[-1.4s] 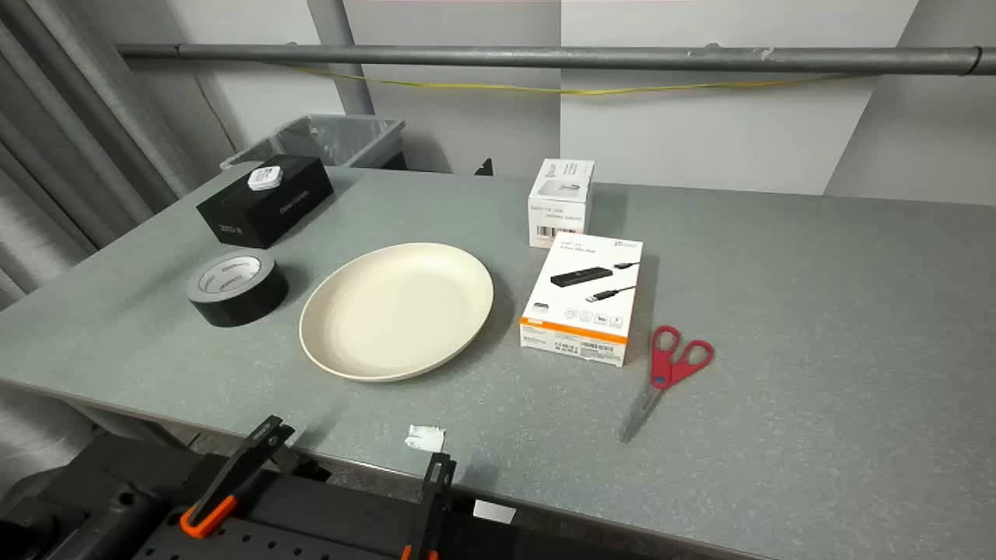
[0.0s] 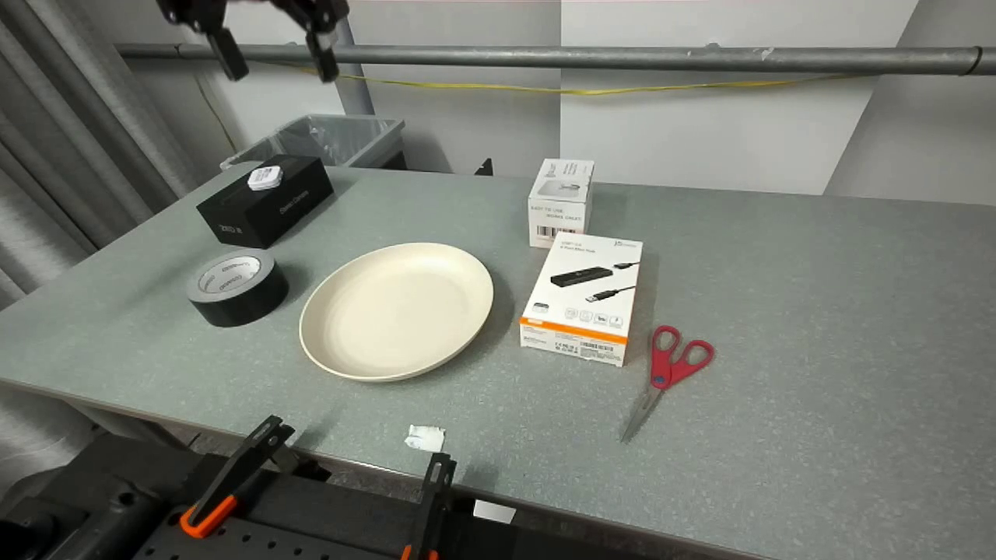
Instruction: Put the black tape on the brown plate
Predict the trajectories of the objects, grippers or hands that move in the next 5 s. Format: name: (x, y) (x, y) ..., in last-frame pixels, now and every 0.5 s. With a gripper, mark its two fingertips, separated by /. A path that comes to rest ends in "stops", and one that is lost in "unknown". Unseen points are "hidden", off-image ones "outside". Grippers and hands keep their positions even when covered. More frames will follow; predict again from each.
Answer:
black tape roll: (238, 288) (238, 288) (238, 288) (238, 288) (238, 288) (237, 288) (245, 271) (256, 249) (282, 231) (337, 244) (386, 286)
black two-finger gripper: (238, 76)/(330, 79) (223, 159)/(312, 161) (215, 201)/(301, 199) (210, 232)/(291, 226) (210, 269)/(285, 257) (221, 286)/(281, 279) (247, 270)/(289, 266) (275, 246)/(301, 245) (311, 226)/(328, 226) (365, 235)/(387, 237) (411, 276)/(433, 278)

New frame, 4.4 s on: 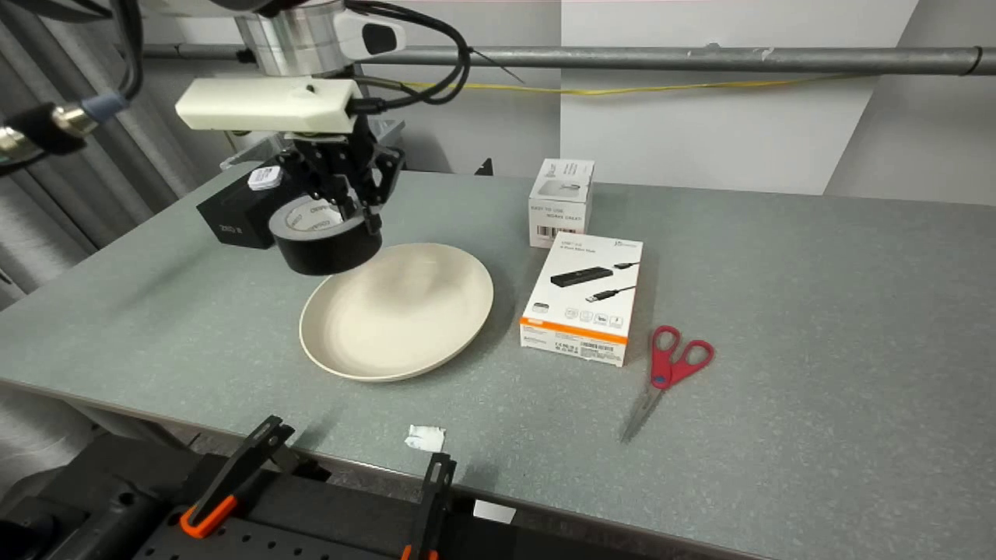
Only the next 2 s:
black tape roll: (325, 233) (382, 283) (399, 298) stops
black two-finger gripper: (353, 226)/(375, 227) (409, 272)/(430, 274) (422, 293)/(442, 294) (407, 278)/(454, 284) (393, 259)/(454, 268)

